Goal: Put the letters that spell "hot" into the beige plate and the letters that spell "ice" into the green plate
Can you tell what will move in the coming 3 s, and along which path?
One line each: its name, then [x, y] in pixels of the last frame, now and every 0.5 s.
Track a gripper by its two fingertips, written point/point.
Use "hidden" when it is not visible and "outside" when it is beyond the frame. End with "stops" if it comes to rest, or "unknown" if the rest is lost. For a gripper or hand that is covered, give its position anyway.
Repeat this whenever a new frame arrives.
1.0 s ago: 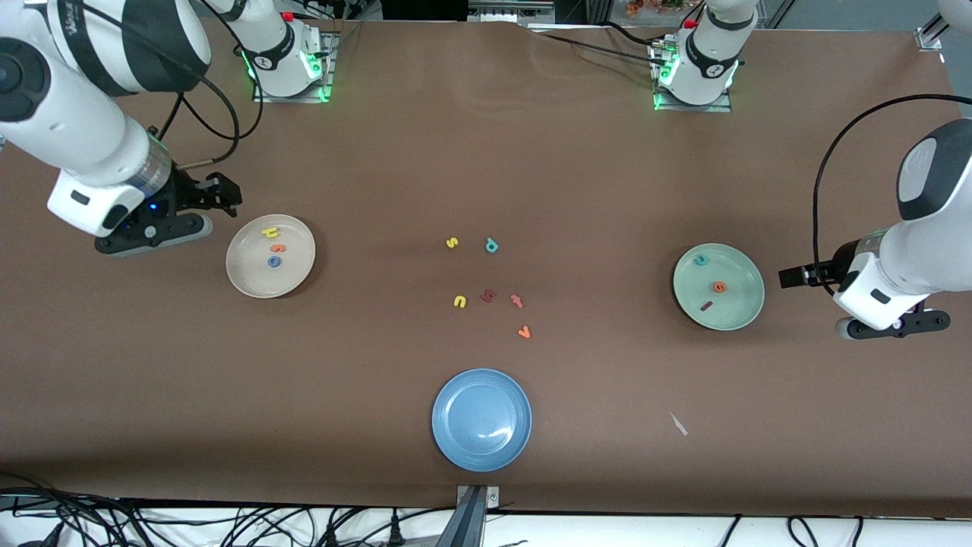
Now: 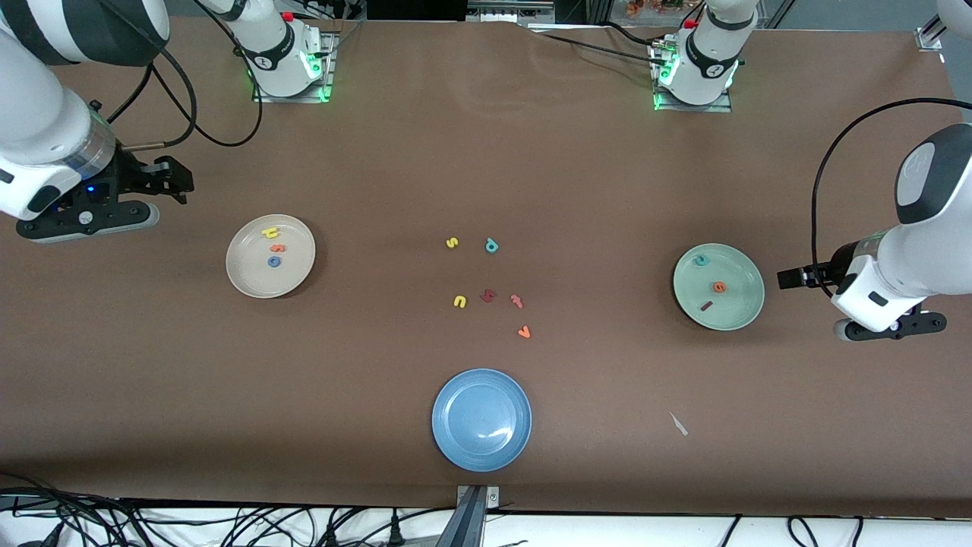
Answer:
robot's left gripper: [784, 280]/[838, 273] [784, 281]/[838, 274] [784, 283]/[838, 276] [784, 284]/[838, 277] [782, 285]/[835, 278] [800, 288]/[854, 280] [831, 291]/[889, 281]
robot's right gripper: [114, 208]/[181, 199] [117, 207]/[184, 198] [117, 208]/[182, 199] [116, 207]/[180, 198] [138, 206]/[198, 195] [133, 205]/[192, 195] [130, 205]/[189, 196]

